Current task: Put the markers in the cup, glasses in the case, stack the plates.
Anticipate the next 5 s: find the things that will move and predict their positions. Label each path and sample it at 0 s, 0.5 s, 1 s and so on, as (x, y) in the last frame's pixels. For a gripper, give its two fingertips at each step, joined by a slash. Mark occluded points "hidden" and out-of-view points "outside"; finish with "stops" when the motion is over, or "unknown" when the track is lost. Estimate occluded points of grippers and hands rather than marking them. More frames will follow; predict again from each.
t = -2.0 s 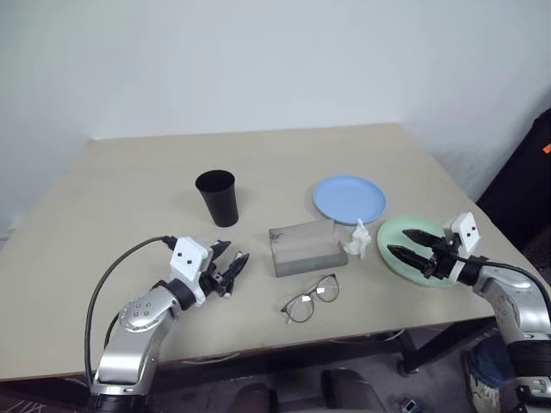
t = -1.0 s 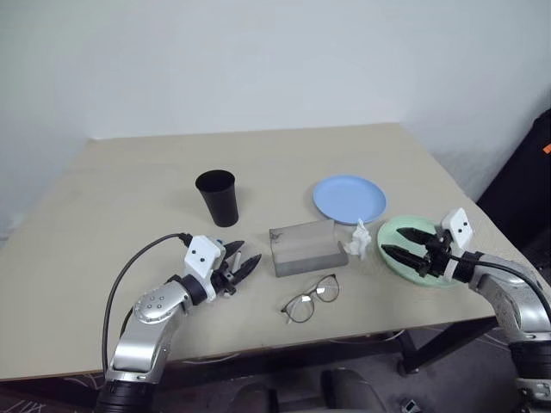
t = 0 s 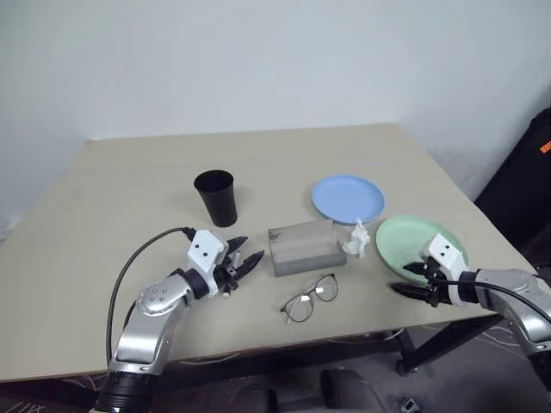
green plate: (422, 250) (423, 250) (424, 244) (421, 210) (376, 180) (361, 191) (346, 198) stops
crumpled white tissue: (357, 240) (357, 240) (357, 240) (357, 240) (357, 240) (357, 240) (354, 240) (353, 239) (354, 238) (347, 223) (354, 190)
left gripper: (248, 237)/(264, 250) (249, 237)/(266, 250) (250, 237)/(266, 250) (253, 235)/(271, 249) (267, 225)/(284, 239) (273, 228)/(289, 243) (276, 230)/(292, 245) stops
right gripper: (402, 267)/(389, 285) (398, 266)/(393, 271) (400, 256)/(397, 261) (397, 223)/(393, 226) (357, 198)/(353, 201) (347, 201)/(342, 208) (347, 195)/(339, 209) (359, 217)/(351, 231) (359, 230)/(354, 239) (355, 216)/(350, 221) (359, 187)/(356, 190)

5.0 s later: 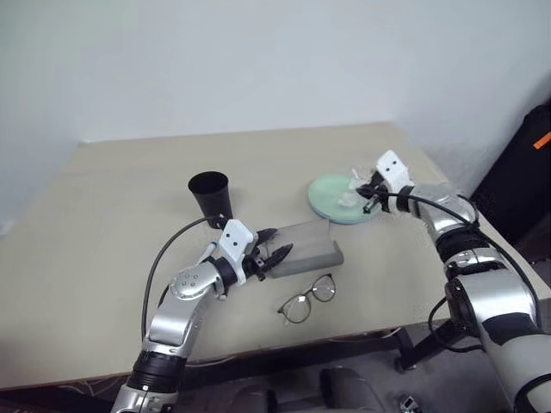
crumpled white tissue: (354, 190) (343, 202) stops
eyeglasses: (309, 299) (309, 299) (309, 299) (309, 299) (310, 298) (310, 298) (311, 298) (306, 262) (300, 235) (301, 251) (301, 251)
left gripper: (277, 229)/(293, 244) (276, 228)/(292, 243) (287, 230)/(300, 246) (294, 263)/(301, 281) (300, 275)/(306, 289) (306, 286)/(310, 295) (310, 295)/(313, 299) (305, 260)/(308, 264) (298, 234)/(301, 239) (300, 247)/(303, 253) (303, 244)/(306, 253)
right gripper: (359, 187)/(356, 190) (363, 179)/(347, 195) (368, 217)/(360, 240) (356, 233)/(350, 256) (355, 233)/(348, 256) (354, 233)/(346, 256) (353, 233)/(345, 256) (352, 232)/(345, 255) stops

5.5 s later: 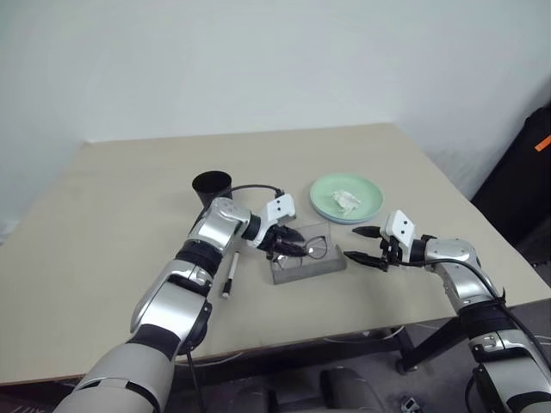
grey glasses case: (305, 254) (305, 255) (306, 256) (306, 256) (306, 256) (308, 261) stops
left gripper: (305, 240)/(308, 254) (306, 251)/(307, 260) (302, 259)/(305, 264) (313, 214)/(316, 219) (292, 219)/(294, 224) (301, 237)/(304, 242) (303, 250)/(306, 255) (285, 203)/(288, 206) (262, 241)/(275, 242) (232, 251)/(249, 252) (231, 255)/(243, 256)

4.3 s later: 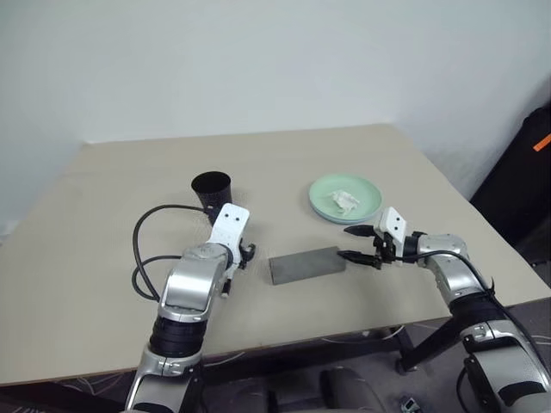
marker with black cap: (231, 275) (231, 275) (236, 262) (234, 194) (222, 152) (220, 174) (224, 199) (222, 200) stops
marker with blue cap: hidden hidden hidden (199, 265) (204, 264) (207, 263) (206, 263) (202, 265) (199, 266) (194, 268) (236, 261)
left gripper: (235, 244)/(255, 245) (227, 262)/(240, 263) (237, 244)/(246, 245) (236, 175)/(243, 176) (221, 129)/(227, 131) (213, 121)/(227, 125) (214, 119)/(236, 126) (208, 197)/(227, 206) (201, 233)/(220, 237) (207, 242)/(218, 244) (263, 235)/(268, 239)

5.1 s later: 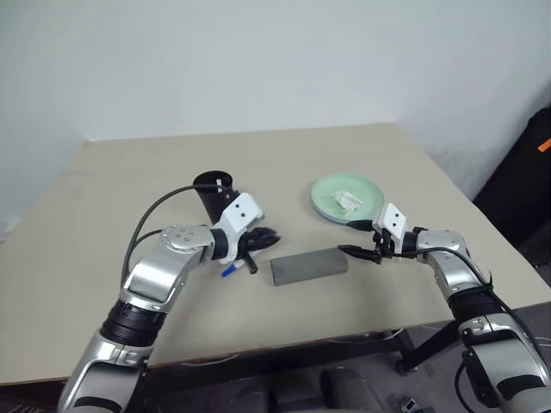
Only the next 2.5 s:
marker with blue cap: (246, 259) (232, 216) (217, 173) (214, 166) (222, 189) (221, 195)
left gripper: (276, 232)/(281, 237) (248, 186)/(254, 190) (219, 140)/(228, 143) (204, 122)/(220, 128) (196, 119)/(231, 132) (187, 119)/(226, 132)
right gripper: (345, 224)/(337, 246) (344, 222)/(336, 244) (343, 220)/(335, 242) (342, 218)/(335, 239) (342, 217)/(334, 238) (345, 214)/(336, 235)

